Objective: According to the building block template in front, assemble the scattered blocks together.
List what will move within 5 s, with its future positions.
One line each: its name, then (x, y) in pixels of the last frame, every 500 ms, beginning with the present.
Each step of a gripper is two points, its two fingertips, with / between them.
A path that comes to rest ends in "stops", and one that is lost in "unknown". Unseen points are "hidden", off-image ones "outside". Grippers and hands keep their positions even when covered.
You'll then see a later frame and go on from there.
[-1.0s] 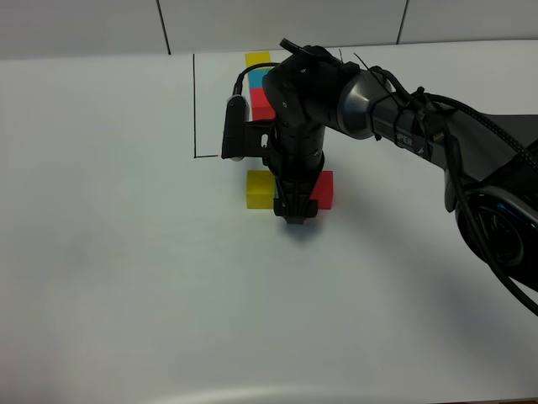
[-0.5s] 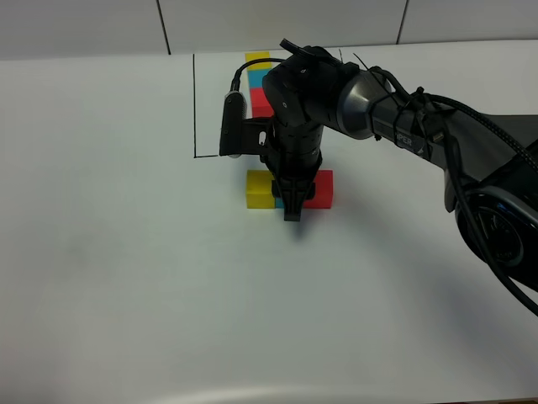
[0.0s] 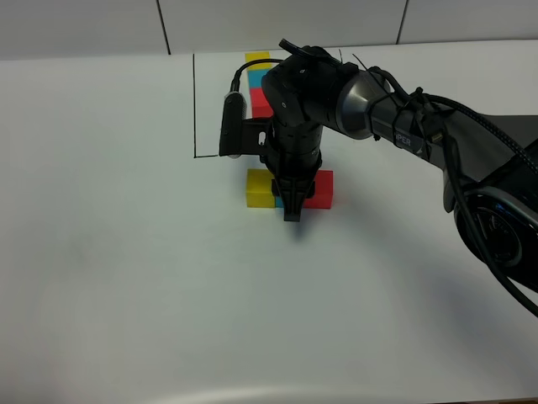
yellow block: (261, 189) (260, 167) hidden hidden hidden (298, 183) stops
blue block: (289, 189) (289, 179) (302, 190) (307, 198) (305, 203) stops
red block: (318, 189) (316, 189) (312, 211) (310, 223) (309, 228) stops
black robot gripper: (292, 212)/(291, 178) (278, 200)/(297, 170) (287, 201)/(318, 191) (285, 205)/(330, 200) (275, 209)/(337, 201) (267, 203)/(344, 191) (344, 179)/(423, 166) (498, 170)/(533, 164) outside outside outside

